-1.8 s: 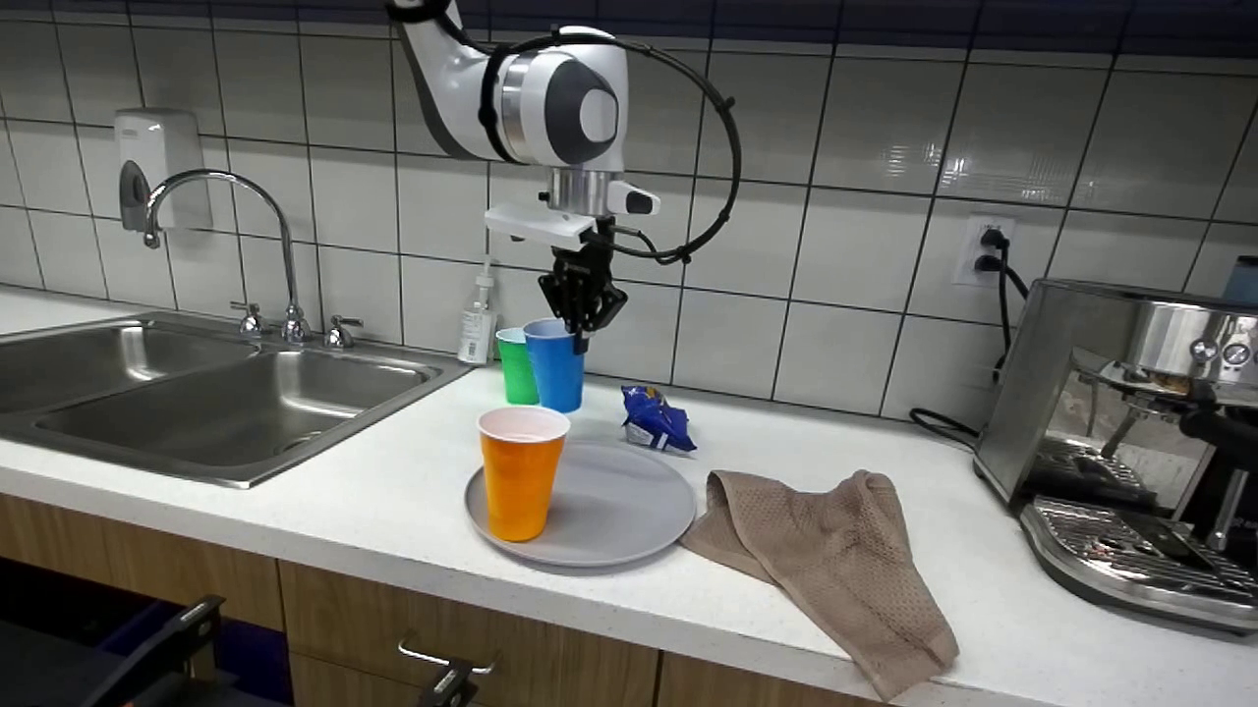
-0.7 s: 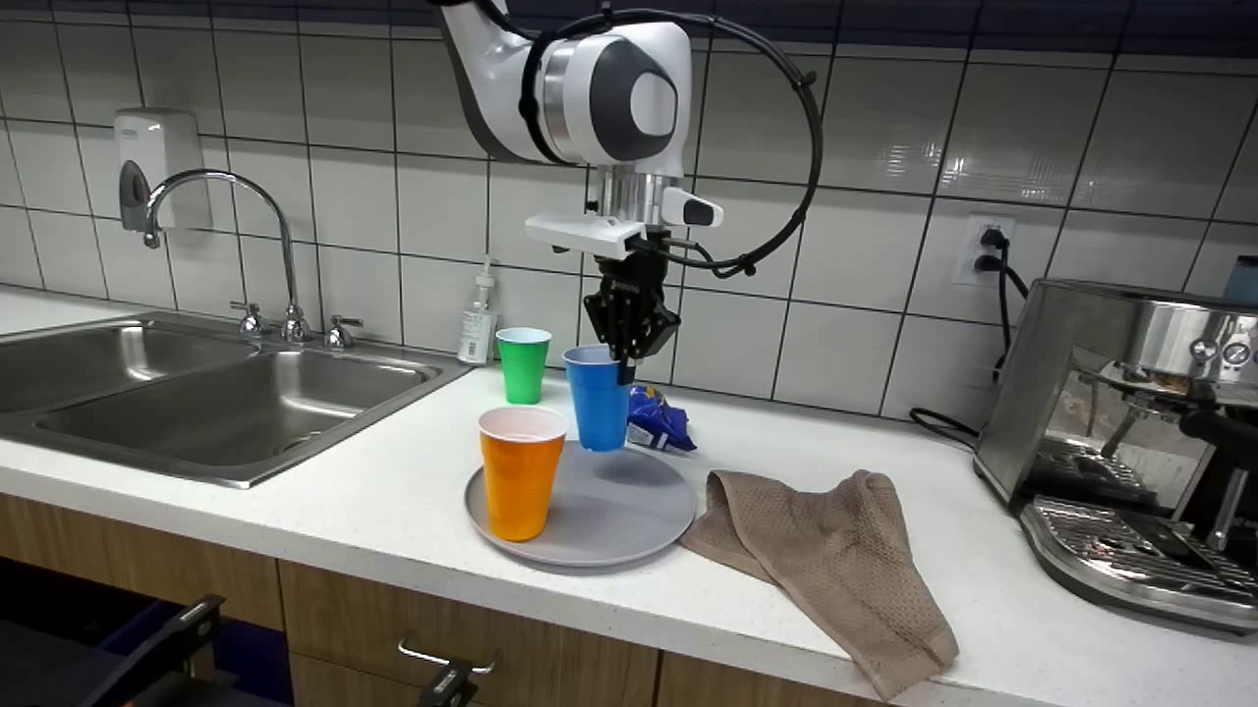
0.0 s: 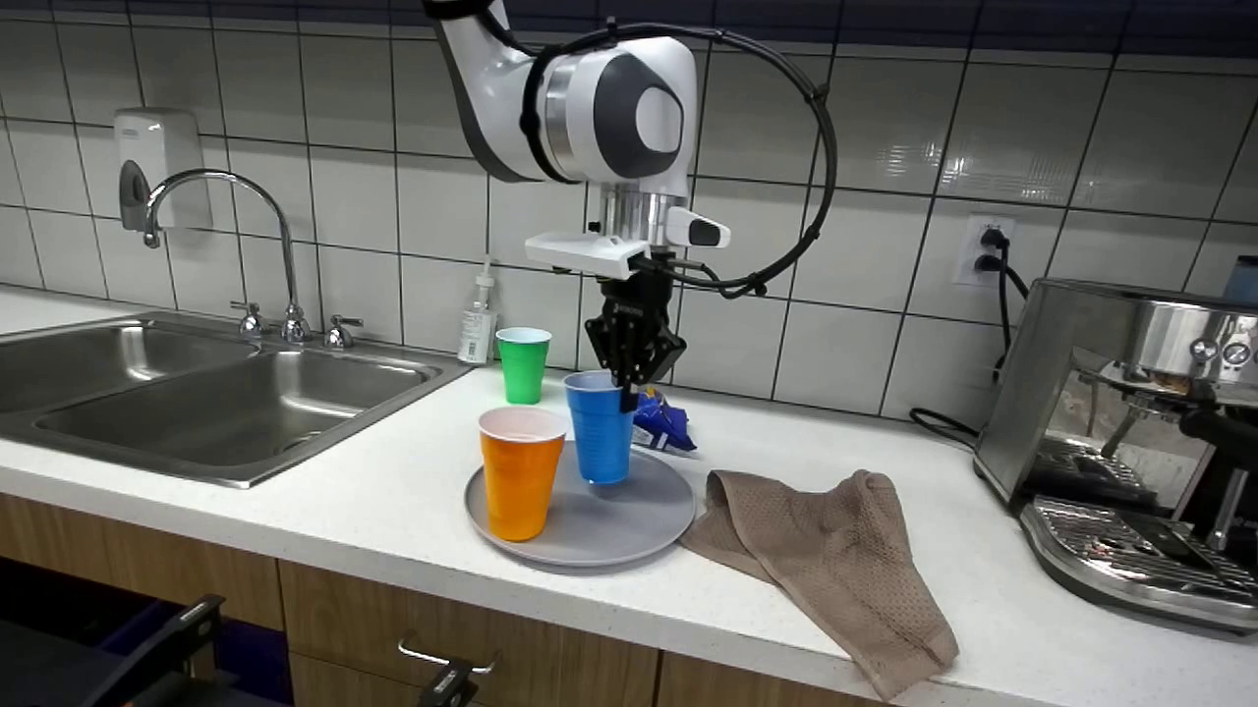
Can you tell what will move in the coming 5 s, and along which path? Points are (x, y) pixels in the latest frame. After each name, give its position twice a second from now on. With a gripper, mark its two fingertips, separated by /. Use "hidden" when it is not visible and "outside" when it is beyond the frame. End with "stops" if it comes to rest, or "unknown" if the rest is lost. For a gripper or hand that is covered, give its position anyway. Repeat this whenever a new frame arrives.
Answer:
blue plastic cup: (601, 426) (606, 429) (613, 448) (621, 458) stops
gripper: (629, 412)/(626, 411) (633, 415)/(630, 414) (642, 433)/(639, 432) (653, 445)/(651, 444) (651, 448)/(648, 447) (643, 454)/(640, 452) (646, 452)/(643, 451) (656, 457)/(636, 448) (680, 449)/(625, 426) (682, 423)/(619, 399) (659, 384)/(599, 365)

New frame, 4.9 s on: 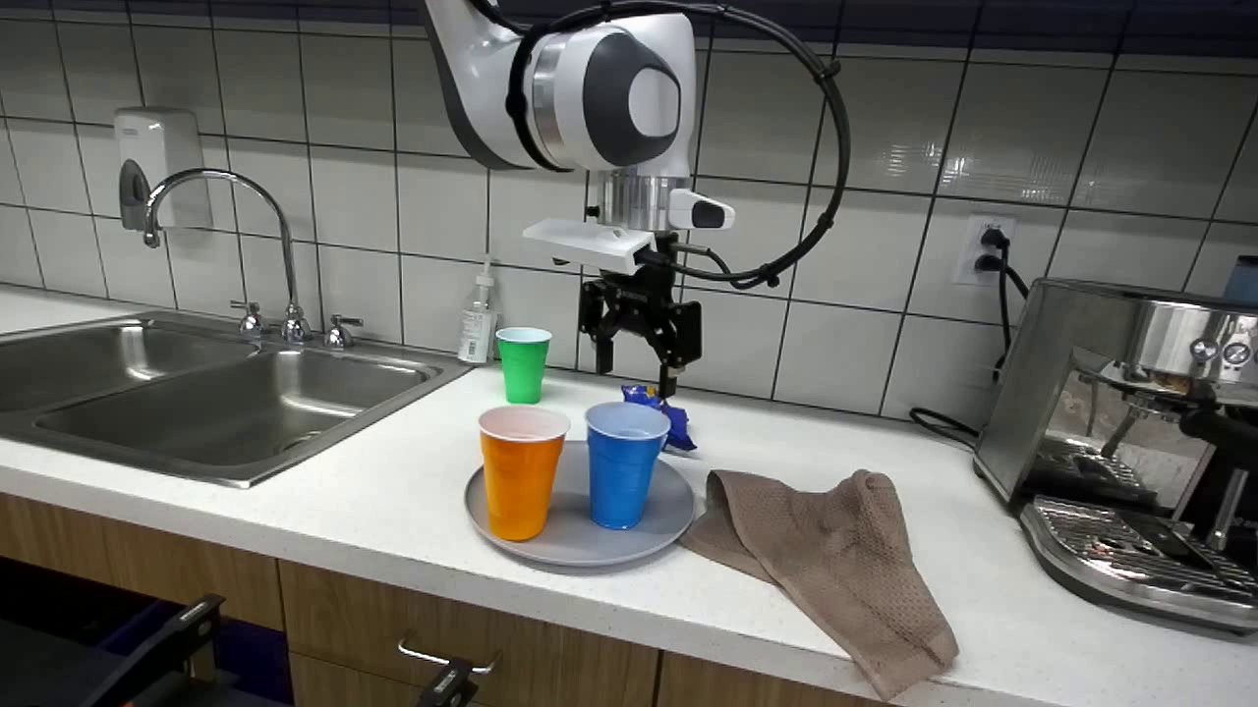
gripper: (666, 396)/(605, 375) (637, 366)/(579, 349) (636, 367)/(577, 351) (636, 367)/(577, 350) (632, 369)/(574, 352) (611, 369)/(556, 353) (590, 370)/(541, 353) (590, 358)/(546, 339) (580, 341)/(540, 321) (563, 350)/(528, 330) (559, 360)/(527, 341)

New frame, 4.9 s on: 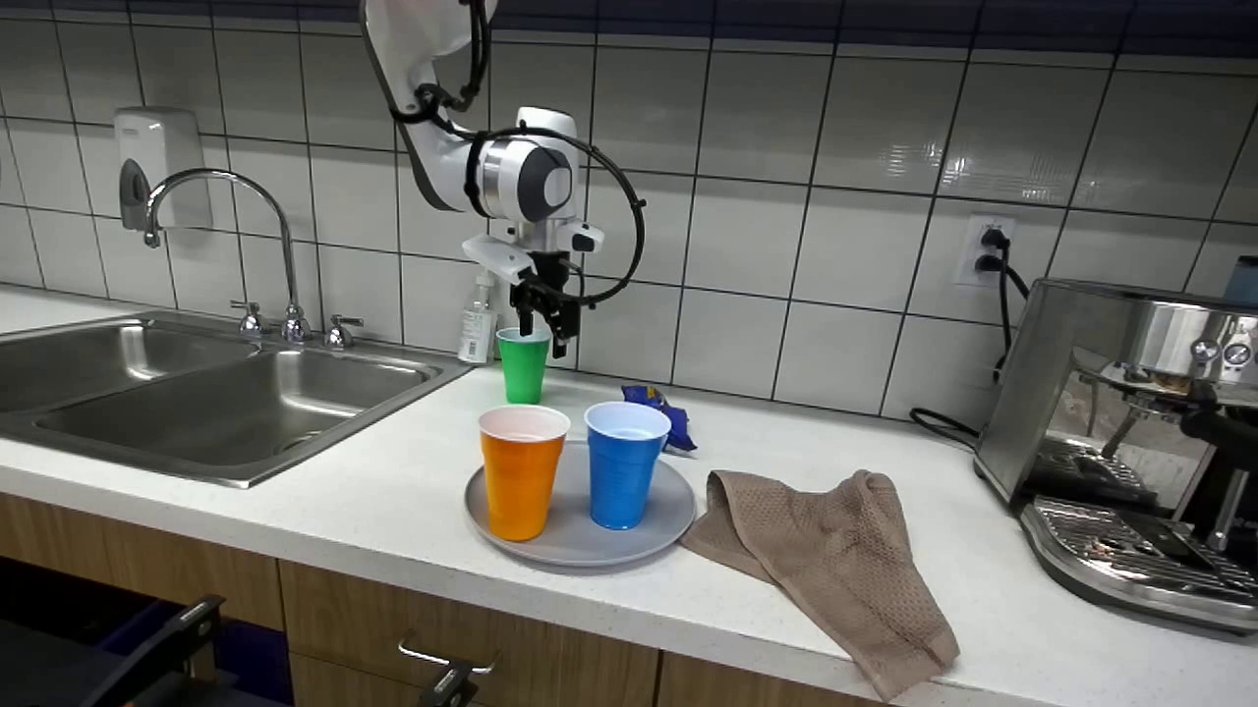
green plastic cup: (523, 365) (524, 365) (525, 365) (536, 359) (557, 339) (569, 331) (569, 339) (569, 357) (572, 376) (572, 390) (562, 406)
gripper: (560, 357)/(526, 337) (556, 366)/(532, 352) (549, 361)/(544, 358) (550, 359)/(549, 358) (576, 332)/(575, 331) (592, 322)/(590, 321) (590, 329)/(589, 328) (593, 348)/(591, 347) (598, 366)/(596, 366) (600, 376)/(597, 376) (591, 391)/(587, 390)

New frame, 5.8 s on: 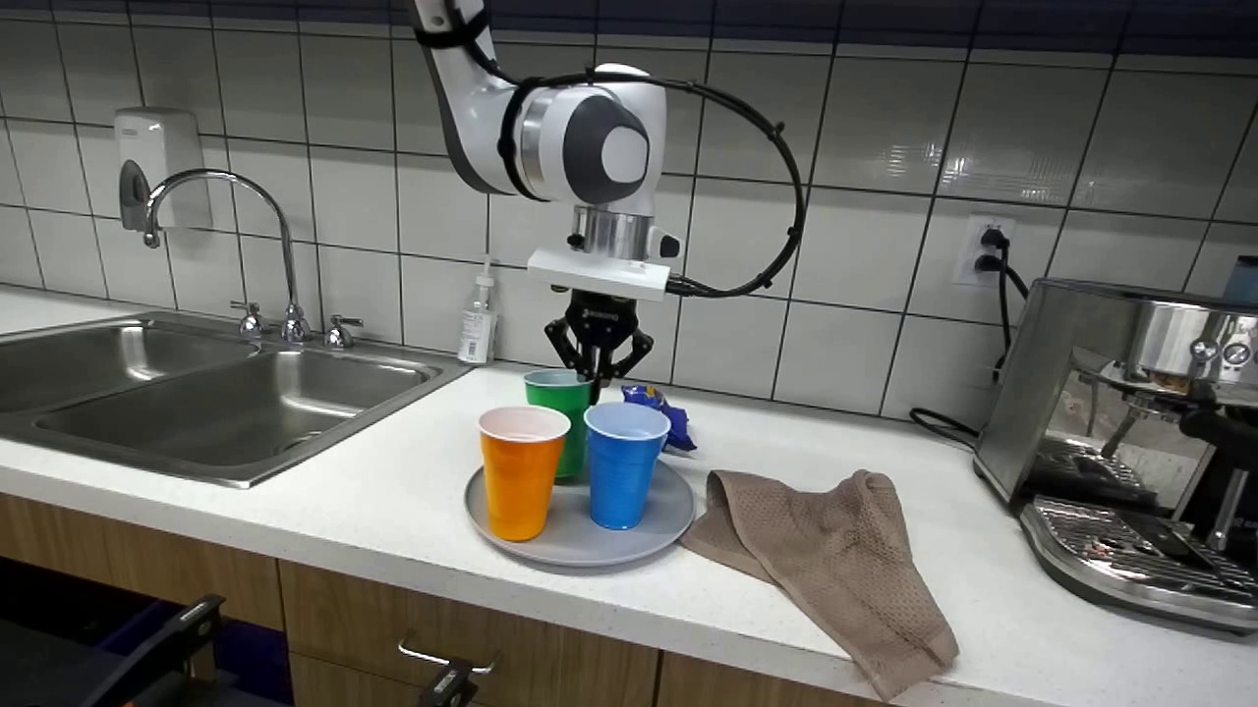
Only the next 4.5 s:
gripper: (593, 404)/(590, 404) (595, 405)/(592, 404) (597, 406)/(594, 405) (595, 412)/(592, 411) (614, 412)/(574, 406) (632, 402)/(563, 392) (643, 373)/(575, 365) (648, 339)/(579, 330) (637, 328)/(564, 317) (626, 328)/(547, 315)

